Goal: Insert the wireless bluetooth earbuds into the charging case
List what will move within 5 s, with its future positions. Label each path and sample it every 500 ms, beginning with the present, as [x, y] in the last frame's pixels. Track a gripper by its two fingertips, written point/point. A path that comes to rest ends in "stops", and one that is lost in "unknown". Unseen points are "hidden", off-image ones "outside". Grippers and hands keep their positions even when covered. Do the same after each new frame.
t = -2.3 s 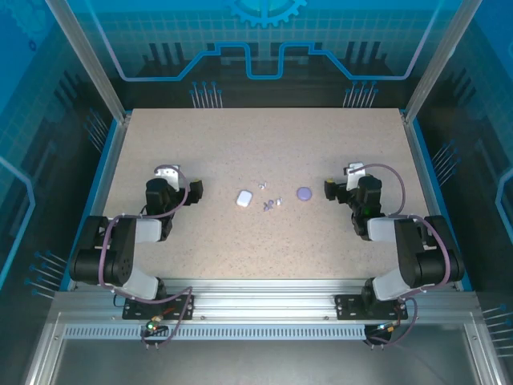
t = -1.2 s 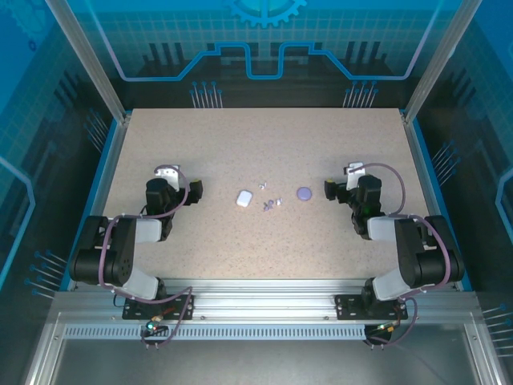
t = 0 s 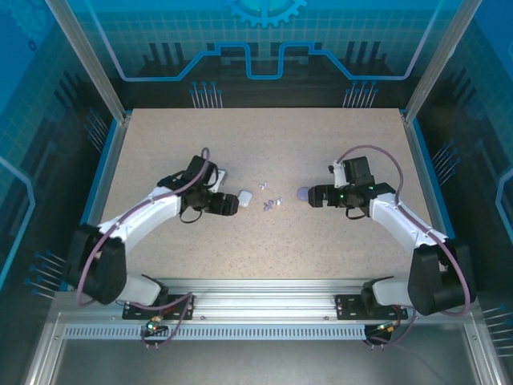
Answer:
white charging case: [244, 198] hidden hidden hidden hidden hidden [266, 188] [269, 188] [271, 188] [274, 185] [284, 164]
robot's left gripper: [213, 204]/[234, 207] [229, 200]/[247, 206] [234, 201]/[249, 206] [235, 201]/[249, 206] [237, 201]/[247, 205] [246, 189]/[255, 196] [260, 187]/[267, 196] [263, 186]/[270, 196] [265, 188]/[272, 198] [260, 178]/[276, 197] [252, 158]/[268, 160]
robot's right gripper: [312, 197]/[338, 196] [309, 201]/[334, 200] [310, 203]/[336, 201] [311, 203]/[336, 201] [309, 203]/[334, 201] [291, 193]/[307, 192] [281, 190]/[288, 191] [277, 188]/[282, 189] [272, 187]/[277, 189] [274, 187]/[277, 187] [286, 166]/[289, 165]

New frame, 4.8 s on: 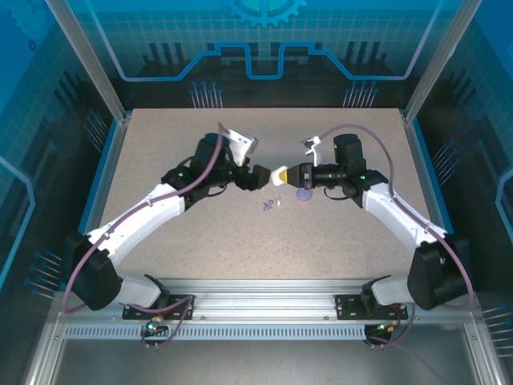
white charging case: [279, 176] [283, 156] [282, 140] [279, 136] [276, 136] [275, 137] [275, 138] [275, 141] [275, 147] [274, 151] [272, 154]
robot's left gripper: [250, 162]/[269, 172] [262, 149]/[269, 148] [265, 141]/[268, 141] [266, 141]/[269, 142] [272, 142]/[274, 143] [273, 143]/[275, 143] [271, 141]/[273, 142] [272, 138]/[273, 139] [272, 145]/[273, 146] [267, 156]/[269, 159] [266, 155]/[268, 158]
robot's right gripper: [282, 176]/[284, 176] [289, 148]/[291, 148] [284, 138]/[286, 137] [280, 138]/[281, 137] [278, 137]/[279, 137] [278, 139]/[279, 138] [278, 140]/[279, 139] [277, 138]/[278, 137] [278, 145]/[284, 142] [286, 155]/[298, 149] [291, 160]/[305, 156]

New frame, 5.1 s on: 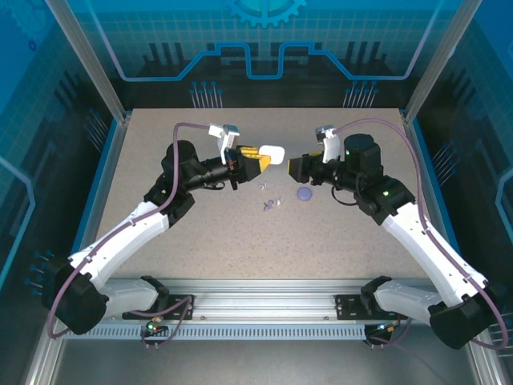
white charging case: [272, 155] [267, 149] [265, 151] [268, 155] [268, 159] [266, 160] [265, 160] [265, 160] [266, 162] [267, 166] [268, 175]
robot's left gripper: [266, 155]/[268, 158] [256, 144]/[258, 146] [260, 151]/[261, 154] [265, 157]/[265, 160] [265, 158]/[266, 162] [269, 159]/[270, 164] [269, 160]/[270, 167] [268, 161]/[269, 166] [268, 162]/[269, 167] [269, 164]/[270, 169] [273, 178]/[273, 184]
robot's right gripper: [289, 162]/[303, 158] [294, 162]/[304, 157] [286, 164]/[290, 157] [276, 163]/[279, 155] [276, 161]/[278, 158] [273, 162]/[274, 160] [274, 162]/[275, 159] [275, 161]/[276, 159] [275, 163]/[276, 161] [277, 171]/[282, 160] [280, 179]/[285, 163]

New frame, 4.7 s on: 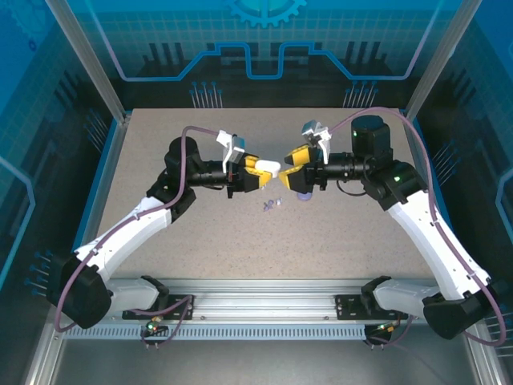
white charging case: [268, 168] [269, 180] [270, 181] [272, 183] [264, 186] [251, 191] stops
robot's left gripper: [270, 169]/[270, 175] [274, 180]/[274, 186] [274, 182]/[274, 188] [274, 186]/[273, 192] [265, 190]/[265, 195] [252, 194]/[253, 199] stops
robot's right gripper: [281, 176]/[286, 161] [276, 184]/[280, 168] [275, 181]/[282, 165] [286, 160]/[298, 146] [293, 170]/[309, 163] [284, 189]/[297, 186] [271, 200]/[282, 197] [274, 206]/[285, 202] [277, 205]/[286, 201] [283, 200]/[293, 196] [279, 197]/[288, 193]

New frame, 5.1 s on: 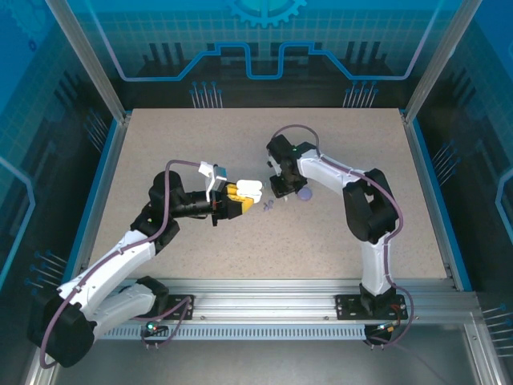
robot's right gripper: [280, 194]/[288, 190] [289, 190]/[292, 189] [285, 194]/[288, 193] [278, 199]/[281, 197] [277, 204]/[280, 202] [275, 196]/[287, 191] [279, 203]/[292, 202] [279, 201]/[291, 201] [280, 198]/[287, 198] [281, 201]/[291, 200] [282, 203]/[289, 202]

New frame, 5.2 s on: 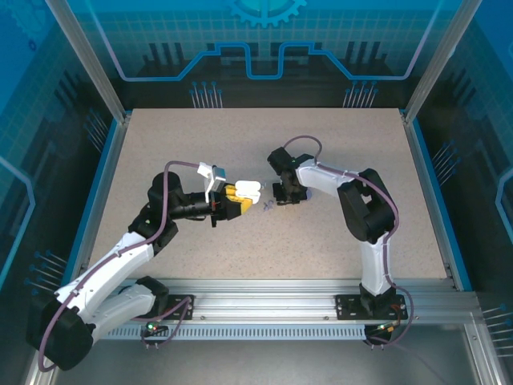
robot's left gripper: [249, 196]/[251, 201] [250, 194]/[251, 199] [250, 187]/[253, 191] stops
robot's right gripper: [283, 203]/[288, 203] [287, 203]/[291, 203] [288, 192]/[291, 192] [291, 201]/[293, 201] [286, 205]/[297, 204] [289, 203]/[301, 202] [301, 212]/[305, 212] [293, 213]/[297, 213] [285, 211]/[292, 210] [287, 198]/[297, 196] [287, 205]/[296, 201]

